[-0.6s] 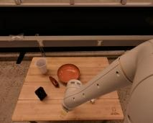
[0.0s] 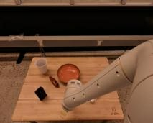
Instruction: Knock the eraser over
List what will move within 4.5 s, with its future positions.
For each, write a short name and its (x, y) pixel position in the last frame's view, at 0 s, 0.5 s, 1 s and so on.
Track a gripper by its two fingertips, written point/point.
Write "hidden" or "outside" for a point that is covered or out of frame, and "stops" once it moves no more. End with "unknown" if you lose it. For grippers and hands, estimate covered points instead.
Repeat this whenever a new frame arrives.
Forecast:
robot gripper: (62, 118)/(65, 113) (62, 118)/(65, 113) (62, 118)/(65, 113) (62, 118)/(65, 113) (55, 112)/(58, 108) (48, 106)/(51, 103) (43, 103)/(46, 99) (38, 100)/(41, 96) (36, 97)/(40, 94) (35, 95)/(39, 92)

